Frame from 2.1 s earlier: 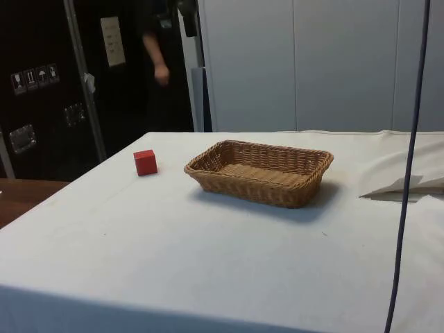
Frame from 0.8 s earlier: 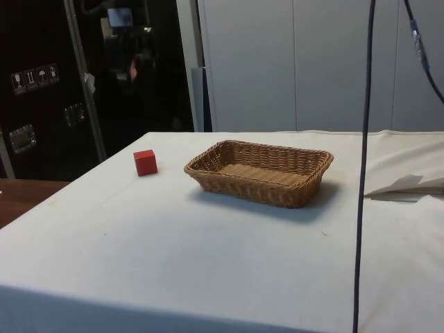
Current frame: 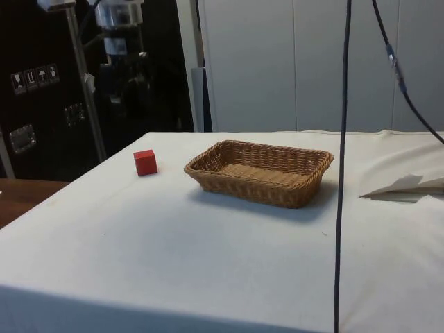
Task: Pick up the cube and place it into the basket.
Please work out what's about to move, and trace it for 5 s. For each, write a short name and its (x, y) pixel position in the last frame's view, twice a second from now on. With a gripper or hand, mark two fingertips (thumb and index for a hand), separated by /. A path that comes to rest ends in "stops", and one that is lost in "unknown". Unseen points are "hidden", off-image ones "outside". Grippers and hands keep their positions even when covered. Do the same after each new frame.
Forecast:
black robot gripper: (118, 117)/(146, 105) (119, 126)/(148, 113) (118, 132)/(148, 119) (119, 139)/(150, 124) (121, 144)/(152, 130) (124, 146)/(156, 132) (128, 147)/(159, 135) (127, 153)/(158, 141) (126, 158)/(158, 148) (125, 162)/(158, 152) (126, 165)/(159, 155)

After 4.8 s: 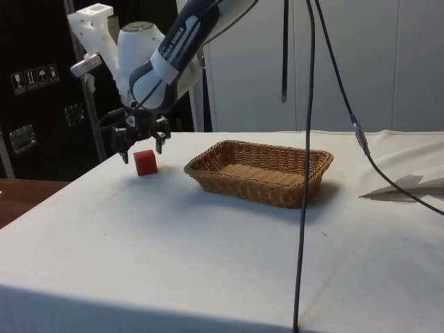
red cube: (146, 162) (146, 162) (145, 163) (145, 160) (145, 143) (150, 123) (159, 109) (169, 96) (179, 85) (190, 80) (201, 75)
black robot gripper: (126, 163)/(160, 153) (125, 168)/(159, 157) (134, 169)/(154, 160) (134, 166)/(154, 157) (134, 149)/(154, 139) (140, 129)/(159, 119) (148, 115)/(169, 105) (157, 101)/(179, 91) (167, 90)/(190, 81) (178, 85)/(201, 76) (189, 80)/(212, 71)

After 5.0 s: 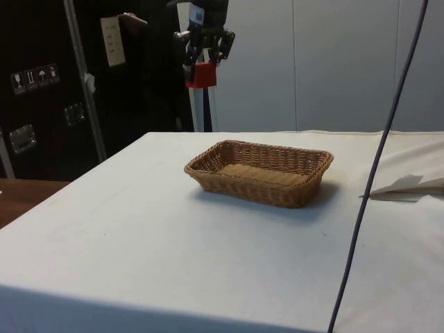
red cube: (201, 75) (218, 84) (235, 100) (248, 120) (251, 139) (255, 158) (257, 166) (259, 171) stops
black robot gripper: (189, 80)/(212, 71) (207, 89)/(230, 79) (225, 106)/(246, 95) (239, 127)/(257, 114) (243, 146)/(260, 133) (248, 166)/(264, 152) (246, 172)/(265, 157) (242, 171)/(264, 156) (233, 156)/(257, 142) (224, 141)/(249, 128) (217, 129)/(243, 117)
human hand: (134, 15)/(142, 24) (136, 25)/(139, 31) (131, 59)/(128, 64) (135, 63)/(135, 71) (138, 65)/(138, 73) (142, 68)/(140, 75) (142, 70)/(141, 77) stops

